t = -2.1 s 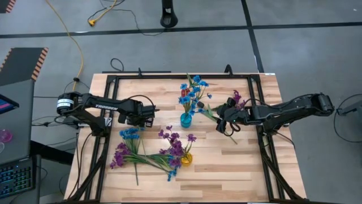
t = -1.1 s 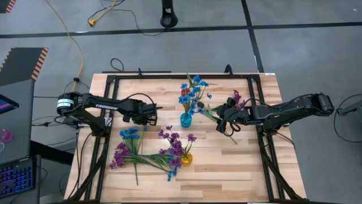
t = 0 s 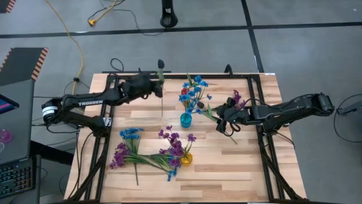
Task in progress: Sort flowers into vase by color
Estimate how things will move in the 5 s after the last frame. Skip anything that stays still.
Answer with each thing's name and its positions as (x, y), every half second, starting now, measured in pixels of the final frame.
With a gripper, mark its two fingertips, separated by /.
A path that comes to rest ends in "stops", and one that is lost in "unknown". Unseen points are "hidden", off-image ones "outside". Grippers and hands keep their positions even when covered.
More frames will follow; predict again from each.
black tulip: (161, 78) (163, 66) (165, 65) (169, 65) (170, 67) (171, 69) (174, 73) (177, 76) (179, 78) (179, 81) (179, 82)
robot's left gripper: (162, 81)/(162, 81) (165, 68)/(165, 68) (167, 66)/(167, 66) (171, 66)/(171, 66) (171, 67)/(171, 67) (174, 71)/(174, 71) (176, 74)/(176, 74) (178, 75)/(178, 75) (180, 78)/(180, 78) (179, 78)/(181, 83) (171, 79)/(174, 87)

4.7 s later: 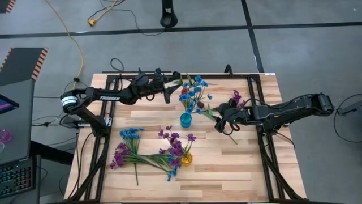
black tulip: (214, 118) (214, 118) (214, 118) (214, 118) (215, 118) (214, 114) (214, 88) (217, 60) (210, 57) (201, 57) (197, 59)
robot's left gripper: (178, 78)/(180, 85) (164, 80)/(168, 89) (154, 90)/(157, 97) (154, 90)/(157, 98) (154, 91)/(157, 99) (154, 91)/(157, 99) (154, 91)/(157, 98) (154, 91)/(157, 98) (154, 91)/(157, 98) (155, 88)/(158, 96) (155, 88)/(158, 95)
robot's right gripper: (212, 116)/(216, 109) (212, 116)/(216, 110) (210, 116)/(215, 112) (214, 120)/(219, 116) (213, 121)/(217, 118) (213, 117)/(214, 117) (214, 90)/(214, 90) (217, 64)/(217, 64) (208, 60)/(209, 60) (197, 61)/(197, 61) (194, 64)/(194, 63)

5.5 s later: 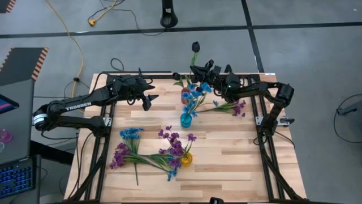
black tulip: (193, 62) (191, 65) (190, 67) (190, 66) (188, 69) (186, 71) (184, 73) (181, 75) stops
robot's left gripper: (155, 88)/(158, 95) (154, 88)/(158, 95) (154, 88)/(158, 95) (152, 84)/(156, 92) (149, 80)/(153, 87) stops
robot's right gripper: (191, 66)/(191, 65) (190, 68)/(190, 67) (188, 69)/(189, 68) (189, 69)/(189, 68) (189, 69)/(189, 68) (185, 72)/(185, 72) (182, 74)/(182, 73) (180, 77)/(181, 76) (180, 81)/(182, 76) (185, 85)/(188, 78) (191, 78)/(195, 71)

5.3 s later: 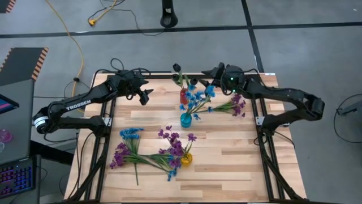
blue flower bunch: (160, 163) (160, 163) (160, 163) (160, 163) (160, 163) (160, 163) (160, 163) (160, 163) (159, 153) (157, 141) (155, 128)
purple flower bunch: (130, 158) (130, 158) (130, 158) (130, 158) (130, 158) (130, 158) (130, 158) (130, 158) (130, 160) (130, 163) (130, 166)
robot's left gripper: (148, 83)/(153, 90) (150, 88)/(153, 96) (153, 111)/(154, 120) (154, 134)/(154, 142) (153, 149)/(154, 158) (153, 153)/(153, 162) (154, 155)/(154, 162) (154, 156)/(154, 162) (154, 158)/(154, 159) (152, 150)/(152, 150) (148, 135)/(148, 135)
robot's right gripper: (198, 79)/(202, 72) (209, 78)/(214, 71) (209, 83)/(213, 77) (207, 87)/(211, 80) (205, 91)/(209, 83) stops

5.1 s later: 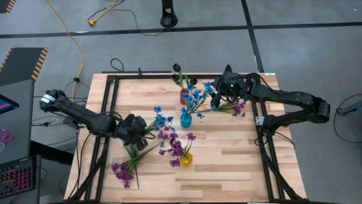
blue flower bunch: (155, 126) (150, 111) (145, 95) (153, 96) (164, 101) (176, 100) (182, 100) (185, 102) (187, 103) (190, 104) (185, 109)
robot's left gripper: (148, 132)/(148, 132) (145, 118)/(145, 119) (142, 99)/(142, 100) (157, 103)/(158, 103) (171, 106)/(171, 107) (186, 104)/(186, 105) (190, 106)/(190, 106) (191, 108)/(191, 109) (192, 110)/(192, 110) (192, 107)/(192, 112) (191, 106)/(192, 114)

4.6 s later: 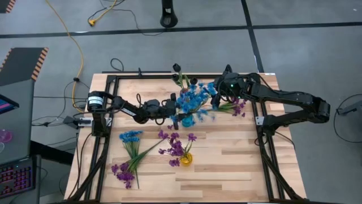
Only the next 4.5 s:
blue flower bunch: (190, 104) (184, 109) (182, 107) stops
robot's left gripper: (191, 107)/(192, 113) (191, 107)/(192, 115) (180, 105)/(181, 113) (166, 102)/(168, 110) (160, 100)/(162, 108) (160, 100)/(162, 108) (159, 101)/(161, 109) stops
robot's right gripper: (206, 91)/(209, 84) (206, 92)/(210, 84) (208, 91)/(211, 84) (213, 92)/(217, 86) (218, 96)/(225, 95) (218, 105)/(225, 109) (211, 106)/(217, 110) (213, 105)/(218, 109) (217, 106)/(220, 110) (219, 107)/(222, 111)

